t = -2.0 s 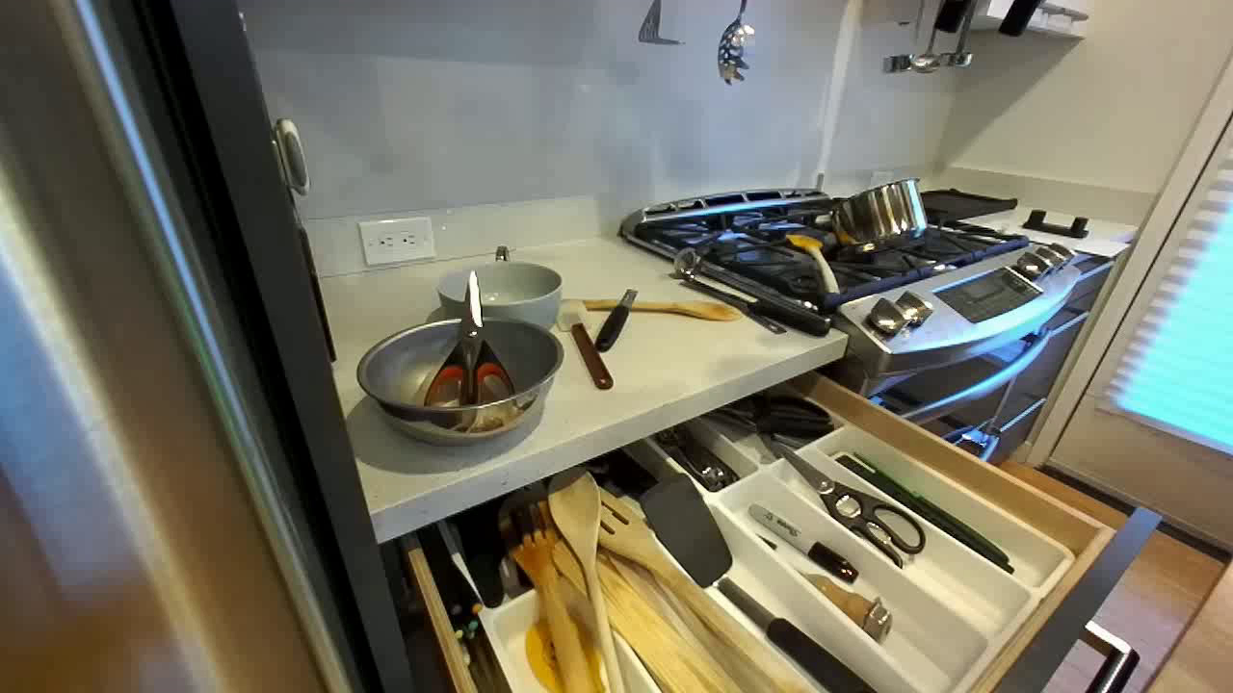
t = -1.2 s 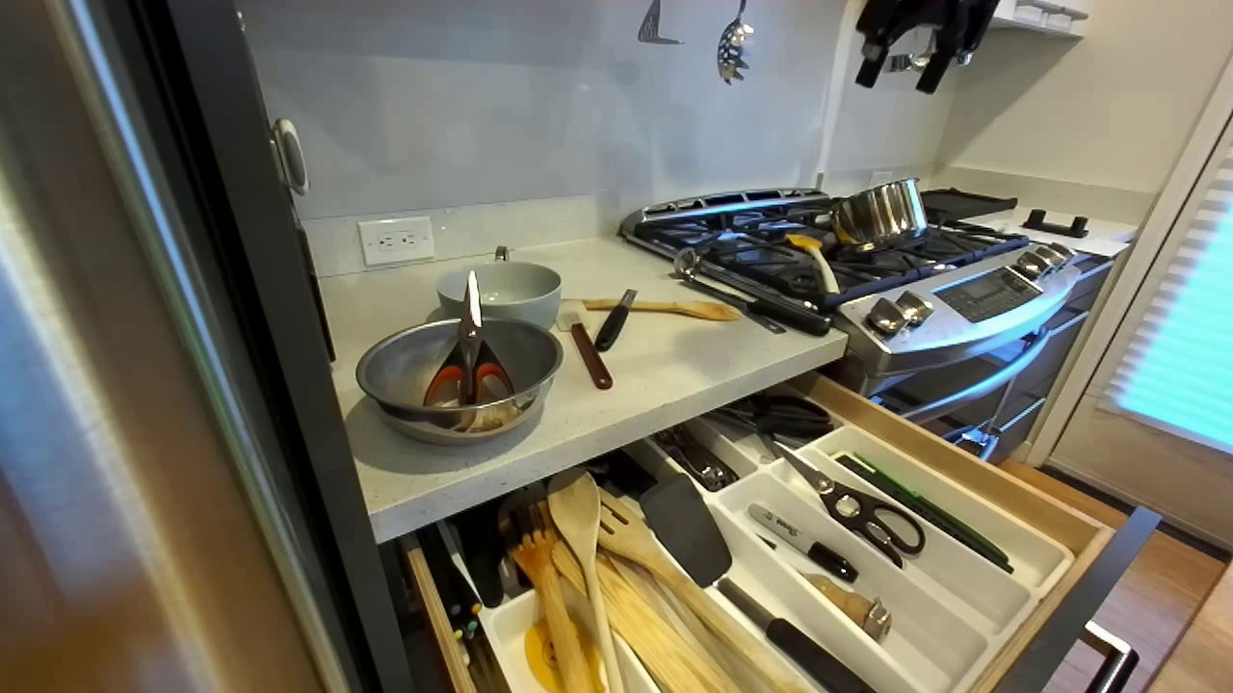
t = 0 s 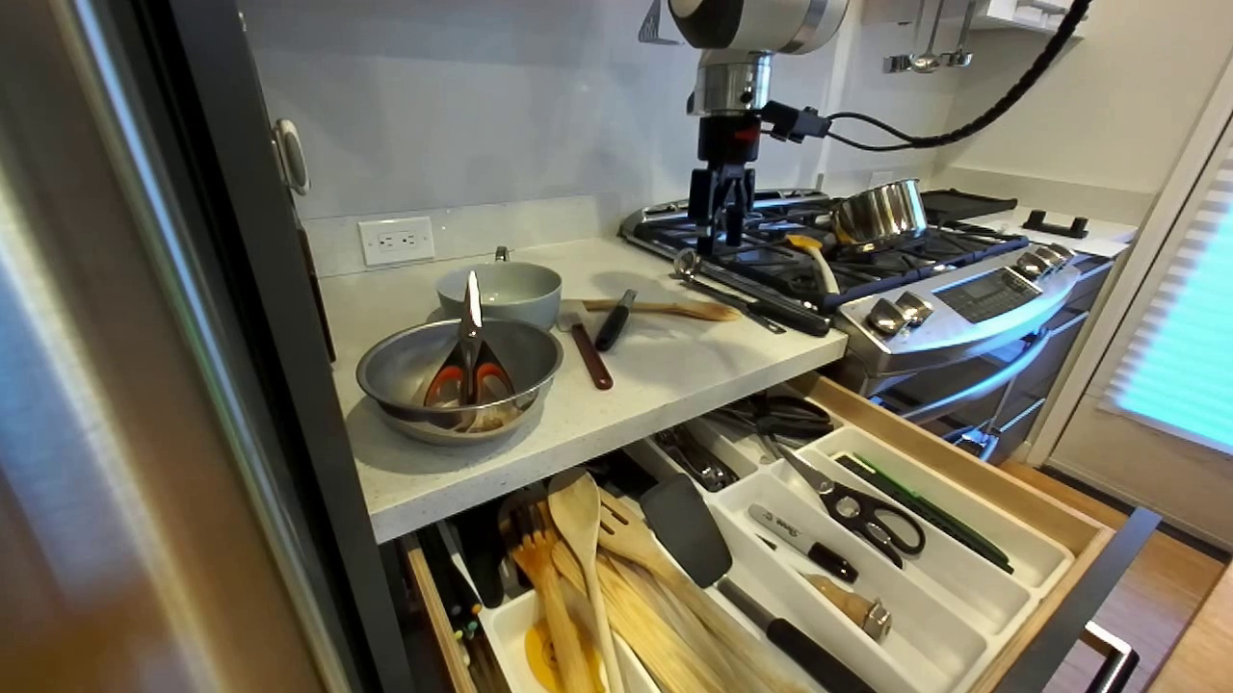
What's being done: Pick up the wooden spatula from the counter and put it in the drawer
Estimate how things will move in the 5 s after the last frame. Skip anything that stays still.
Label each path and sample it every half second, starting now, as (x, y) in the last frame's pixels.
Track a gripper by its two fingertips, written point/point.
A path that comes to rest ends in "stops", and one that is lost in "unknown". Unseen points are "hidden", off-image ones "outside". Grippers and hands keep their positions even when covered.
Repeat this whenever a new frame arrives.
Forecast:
wooden spatula: (663, 308) (663, 308) (663, 308) (663, 308) (663, 308) (663, 308) (663, 308) (663, 308) (663, 308) (660, 287) (672, 239)
gripper: (734, 247)/(709, 256) (686, 271)/(682, 282) (674, 294)/(679, 308) (664, 277)/(670, 302) (669, 297)/(671, 310) (677, 301)/(678, 304) (664, 289)/(663, 303) (677, 295)/(675, 310) (683, 307)/(681, 314) (673, 297)/(673, 304) (662, 206)/(663, 217)

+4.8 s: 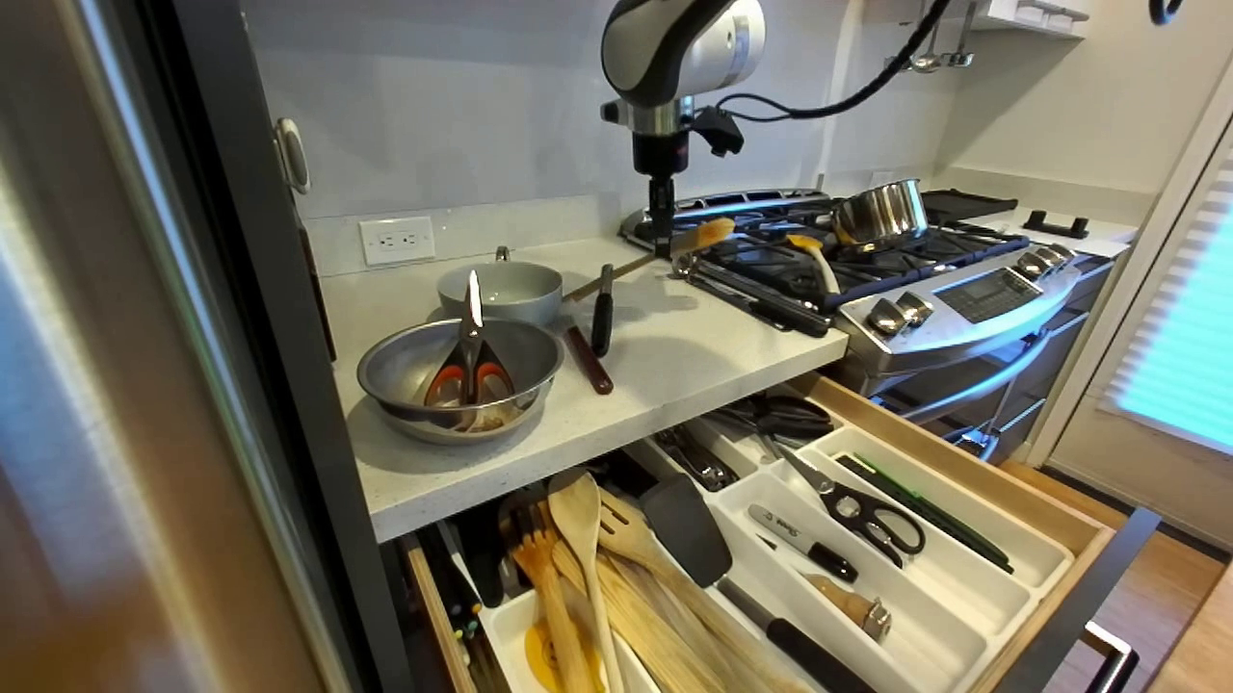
wooden spatula: (655, 256) (699, 222) (749, 323) (753, 329) (753, 329) (753, 329) (753, 329) (753, 329) (751, 329) (730, 326) (680, 307)
gripper: (664, 246)/(664, 255) (677, 158)/(677, 171) (712, 179)/(712, 192) (769, 232)/(755, 263) (762, 231)/(734, 261) (777, 262)/(733, 281) (776, 300)/(727, 310) (771, 312)/(725, 315) (753, 324)/(732, 324) (728, 318)/(716, 320) (670, 305)/(659, 307)

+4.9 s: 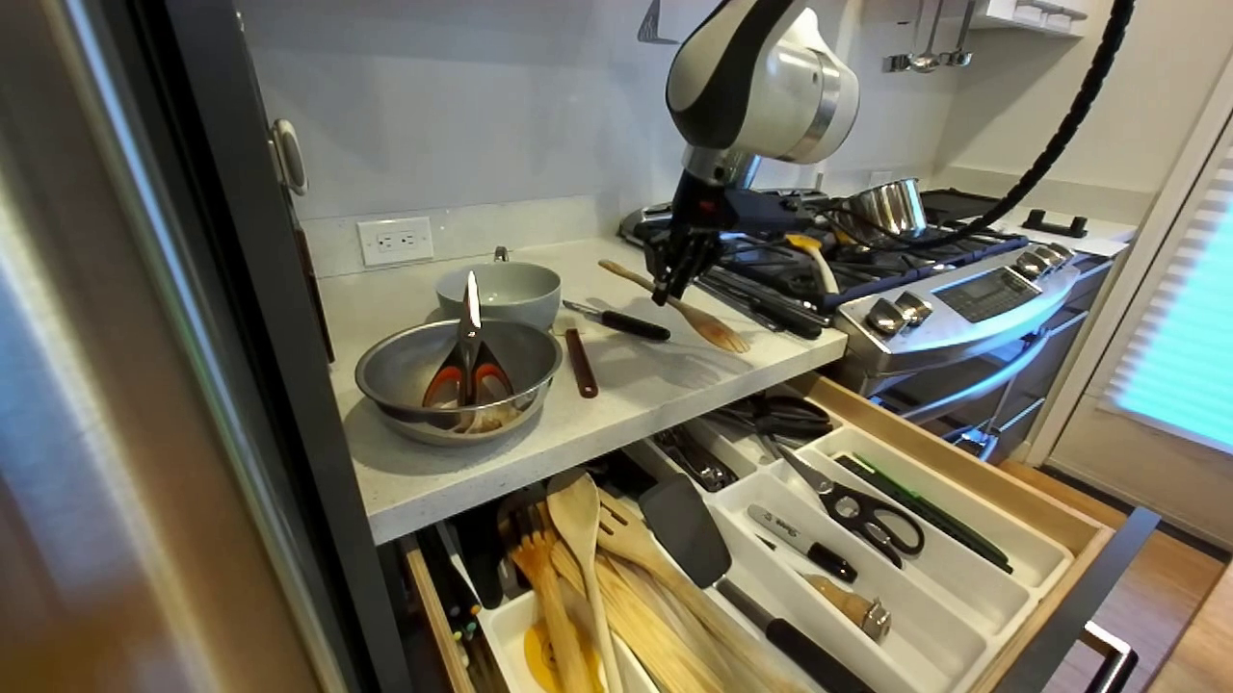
wooden spatula: (680, 308) (682, 304) (716, 386) (776, 417) (824, 433) (826, 492) (804, 545) (796, 562) (764, 579) (704, 603) (635, 631)
gripper: (672, 302)/(661, 304) (674, 298)/(664, 303) (655, 378)/(645, 388) (769, 408)/(766, 420) (811, 418)/(817, 433) (816, 489)/(824, 505) (776, 552)/(775, 569) (778, 551)/(776, 568) (752, 539)/(748, 555) (682, 592)/(670, 609) (641, 637)/(615, 664)

